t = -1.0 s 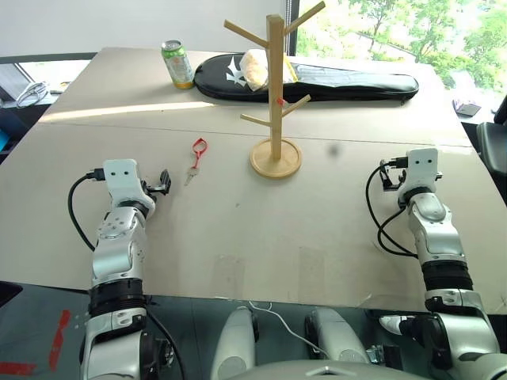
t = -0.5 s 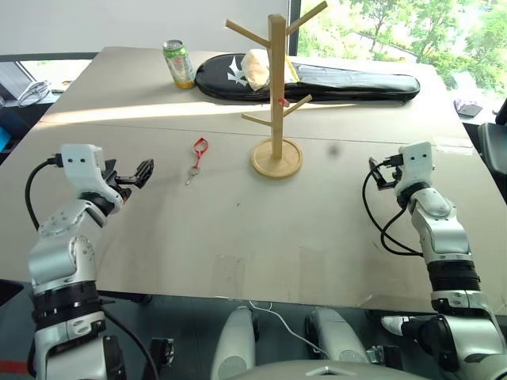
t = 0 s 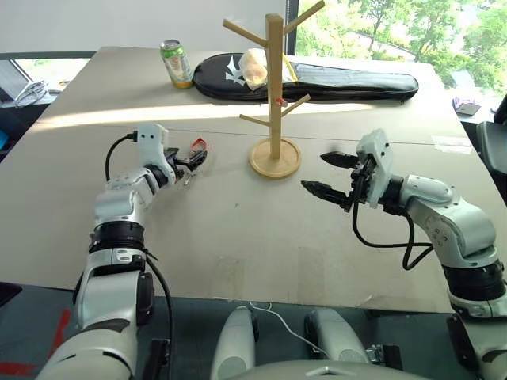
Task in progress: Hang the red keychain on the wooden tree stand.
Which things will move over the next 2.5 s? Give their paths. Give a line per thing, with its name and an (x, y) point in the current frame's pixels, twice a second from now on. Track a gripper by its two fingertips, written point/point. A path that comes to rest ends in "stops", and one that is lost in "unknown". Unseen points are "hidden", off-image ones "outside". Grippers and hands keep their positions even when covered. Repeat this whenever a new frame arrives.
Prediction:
red keychain with key: (196, 160) (196, 160) (197, 158) (179, 100) (219, 83) (282, 109)
left gripper: (207, 151)/(177, 149) (206, 154)/(185, 150) (200, 156)/(196, 154) (181, 104)/(176, 102) (220, 88)/(215, 85) (278, 118)/(274, 112)
right gripper: (301, 182)/(320, 156) (299, 181)/(319, 154) (306, 177)/(326, 152) (301, 172)/(323, 144) (307, 150)/(333, 120) (311, 140)/(340, 107)

